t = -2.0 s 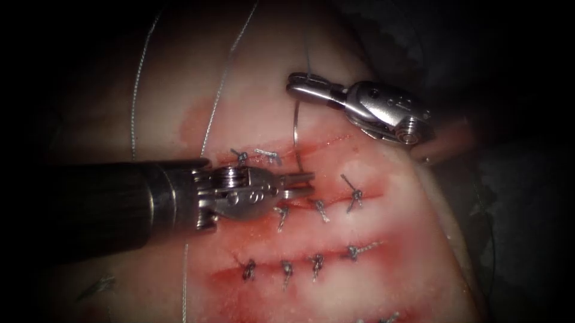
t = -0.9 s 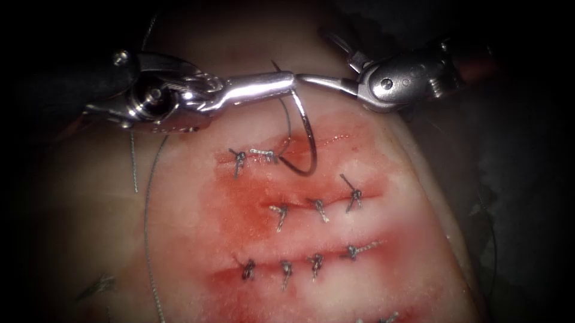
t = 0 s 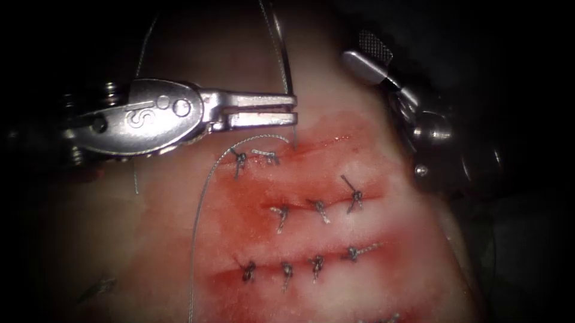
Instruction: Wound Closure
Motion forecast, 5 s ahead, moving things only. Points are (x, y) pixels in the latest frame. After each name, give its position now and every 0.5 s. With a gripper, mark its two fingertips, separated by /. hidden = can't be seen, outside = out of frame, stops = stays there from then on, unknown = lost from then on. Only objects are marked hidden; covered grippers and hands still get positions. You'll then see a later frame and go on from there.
curved suture needle: (286, 65) (295, 100) (311, 139) (325, 162) (323, 150) (313, 122) (306, 105) (306, 105) (306, 105) (307, 107) (310, 110)
grey braided suture thread: (225, 140) (227, 143) (231, 143) (235, 142) stops
left gripper: (296, 101)/(296, 118) (301, 158)/(298, 172) (313, 203)/(308, 217) (325, 221)/(318, 247) (311, 189)/(306, 236) (266, 127)/(273, 182) (239, 90)/(254, 150) (240, 90)/(254, 150) (240, 90)/(254, 150) (242, 94)/(254, 143) (248, 105)/(252, 126)
right gripper: (344, 55)/(362, 32) (350, 118)/(352, 106) (338, 143)/(334, 130) (320, 137)/(317, 122) (312, 115)/(311, 106) (307, 84)/(308, 75) (304, 66)/(306, 57) (304, 66)/(306, 57) (304, 66)/(306, 57) (305, 67)/(307, 58) (307, 70)/(309, 60)

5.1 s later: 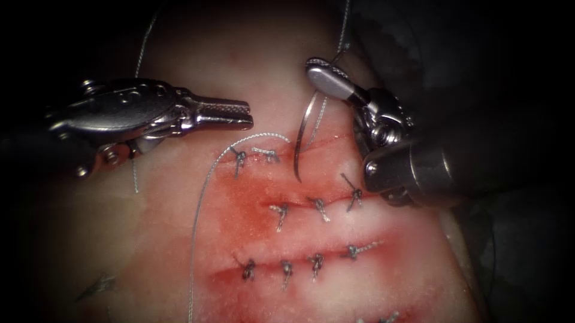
curved suture needle: (311, 111) (314, 122) (316, 132) (338, 114) (341, 109) (331, 113) (333, 93) (323, 64) (314, 52) stops
left gripper: (249, 107)/(252, 123) (258, 109)/(259, 122) (267, 112)/(267, 121) (272, 123)/(272, 132) (275, 132)/(275, 140) (274, 134)/(273, 142) (272, 134)/(271, 141) stops
right gripper: (307, 71)/(309, 61) (305, 84)/(308, 74) (303, 98)/(307, 88) (329, 77)/(330, 67) (333, 69)/(334, 59) (319, 73)/(321, 62) (326, 57)/(328, 47) (326, 32)/(331, 25) (319, 20)/(325, 14) stops

